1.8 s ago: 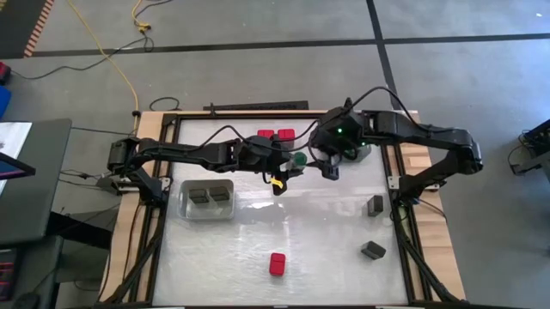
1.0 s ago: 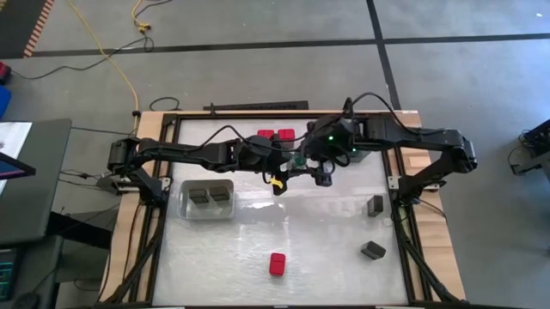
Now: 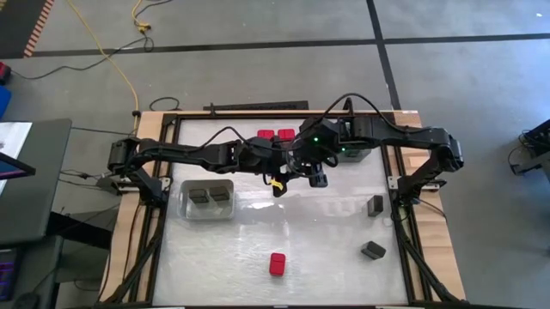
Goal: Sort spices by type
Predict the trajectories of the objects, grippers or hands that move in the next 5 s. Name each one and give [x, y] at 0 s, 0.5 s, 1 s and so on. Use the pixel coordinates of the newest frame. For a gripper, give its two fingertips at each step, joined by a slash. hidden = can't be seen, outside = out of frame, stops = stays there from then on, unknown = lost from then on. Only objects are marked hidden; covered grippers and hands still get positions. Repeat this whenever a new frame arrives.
green-capped spice bottle: [297, 164] [303, 161] [335, 152] [350, 152] [353, 152] [359, 156] [357, 154] [356, 154] [356, 153] [357, 152] [352, 145]
robot's left gripper: [300, 160]/[302, 172] [299, 155]/[303, 170] [280, 138]/[284, 154] [264, 144]/[268, 158] stops
robot's right gripper: [297, 175]/[294, 161] [303, 169]/[302, 155] [332, 155]/[333, 142] [347, 152]/[350, 141] [349, 154]/[353, 143] [357, 158]/[360, 148] [355, 156]/[358, 146] [354, 156]/[357, 145] [354, 156]/[357, 145] [357, 155]/[359, 144] [353, 146]/[356, 134]

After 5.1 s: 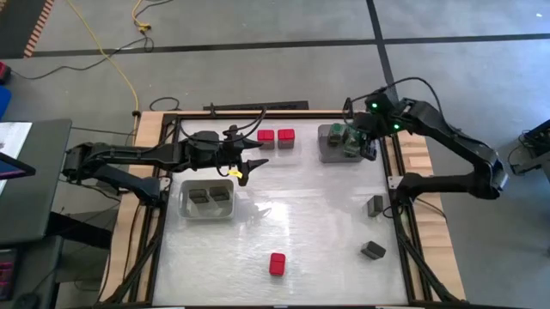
green-capped spice bottle: [352, 144] [343, 141] [344, 139] [346, 139] [347, 140] [348, 141] [351, 144] [344, 143] [339, 142] stops
robot's right gripper: [350, 145]/[352, 134] [339, 146]/[339, 135] [340, 145]/[341, 134] [342, 146]/[343, 135] [342, 146]/[343, 135] [343, 148]/[343, 137] [341, 148]/[341, 136] [338, 149]/[337, 138] [337, 150]/[336, 140] [335, 153]/[334, 143] [335, 154]/[333, 144]

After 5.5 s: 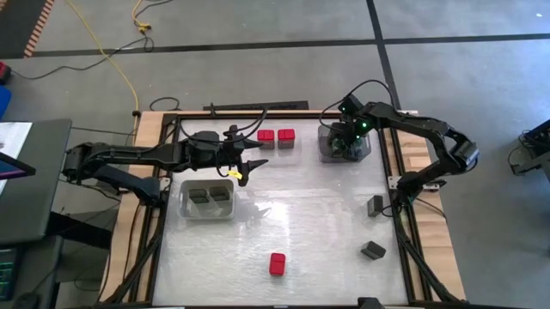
robot's left gripper: [264, 144]/[268, 159] [264, 144]/[268, 159] [264, 144]/[268, 159] [264, 144]/[268, 159] [264, 144]/[268, 159] [264, 144]/[268, 159] [264, 144]/[268, 159] [264, 144]/[268, 159] [263, 144]/[268, 157] [268, 163]/[275, 173] [284, 181]/[291, 189]
robot's right gripper: [335, 154]/[334, 144] [335, 154]/[334, 143] [336, 153]/[335, 142] [336, 153]/[335, 142] [335, 153]/[335, 142] [336, 155]/[335, 141] [339, 151]/[338, 137] [340, 137]/[346, 124] [343, 148]/[353, 137] [345, 172]/[355, 161] [350, 184]/[360, 171]

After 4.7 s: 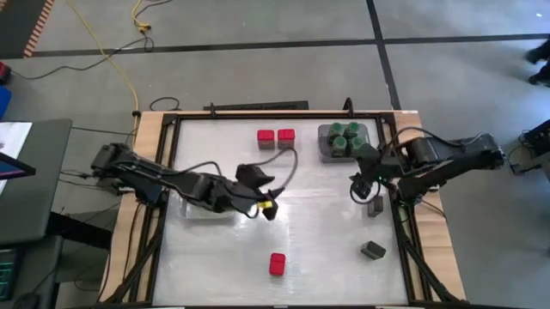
robot's left gripper: [276, 177]/[284, 186] [289, 180]/[296, 188] [291, 192]/[297, 199] [294, 222]/[301, 225] [303, 225]/[310, 225] [304, 215]/[315, 217] [304, 218]/[316, 220] [285, 230]/[299, 232] [275, 237]/[290, 238] [273, 247]/[288, 249] [276, 258]/[290, 260]
robot's right gripper: [349, 178]/[359, 166] [351, 186]/[361, 174] [350, 194]/[360, 180] [357, 210]/[363, 193] [360, 216]/[364, 199] [360, 217]/[364, 199] [358, 216]/[362, 198] stops

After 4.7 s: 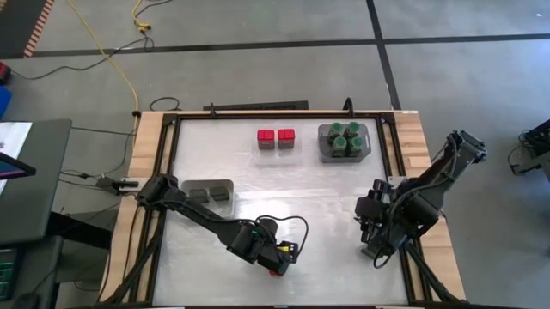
red-lidded spice container: [277, 264] [279, 269] [274, 271] [268, 273] [266, 274] hidden hidden hidden [257, 275] hidden hidden
robot's left gripper: [273, 249]/[288, 252] [280, 262]/[294, 264] [274, 263]/[289, 267] [261, 260]/[276, 264] [257, 265]/[273, 267] [254, 277]/[270, 275] [261, 281]/[277, 278] [260, 280]/[276, 277] [250, 273]/[266, 273] [254, 271]/[270, 273] [252, 285]/[269, 286]

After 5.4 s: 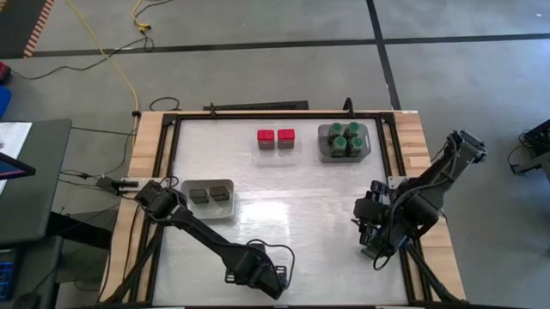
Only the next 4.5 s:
robot's left gripper: [252, 280]/[268, 281] [253, 280]/[266, 280] [253, 250]/[264, 254] [271, 176]/[279, 184] [269, 140]/[271, 151] [277, 139]/[278, 149] [274, 139]/[275, 150] [271, 145]/[271, 155] [273, 148]/[273, 161] [273, 147]/[273, 161]
robot's right gripper: [352, 220]/[356, 202] [352, 220]/[355, 202] [357, 213]/[361, 195] [350, 195]/[358, 179] [343, 183]/[355, 170] stops

